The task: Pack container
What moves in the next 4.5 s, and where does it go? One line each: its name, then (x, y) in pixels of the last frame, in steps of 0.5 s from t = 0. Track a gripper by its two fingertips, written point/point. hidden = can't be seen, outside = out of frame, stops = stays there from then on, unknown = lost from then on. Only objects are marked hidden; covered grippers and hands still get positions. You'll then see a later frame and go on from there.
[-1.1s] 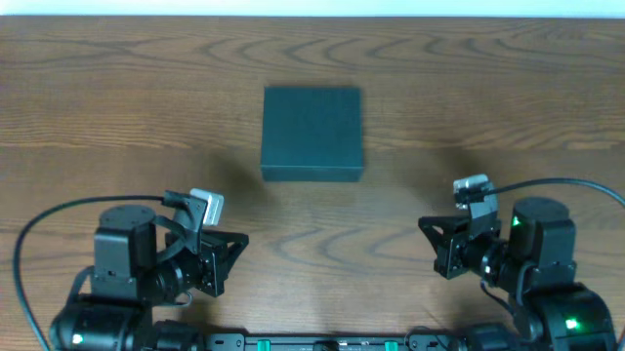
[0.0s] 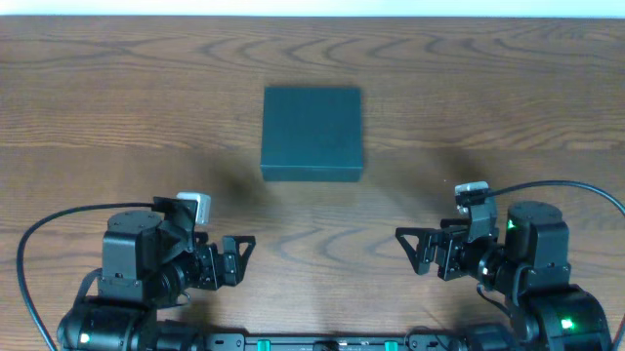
left gripper: (255, 238)/(237, 250) (202, 216)/(136, 220) (194, 223)/(131, 234) (189, 228)/(128, 244) stops
right gripper: (395, 230)/(441, 223) (395, 230)/(441, 223) (395, 230)/(441, 223) (396, 230)/(442, 223) (399, 228)/(446, 222) (400, 229)/(449, 223) (394, 245)/(446, 238) (388, 251)/(437, 244) stops

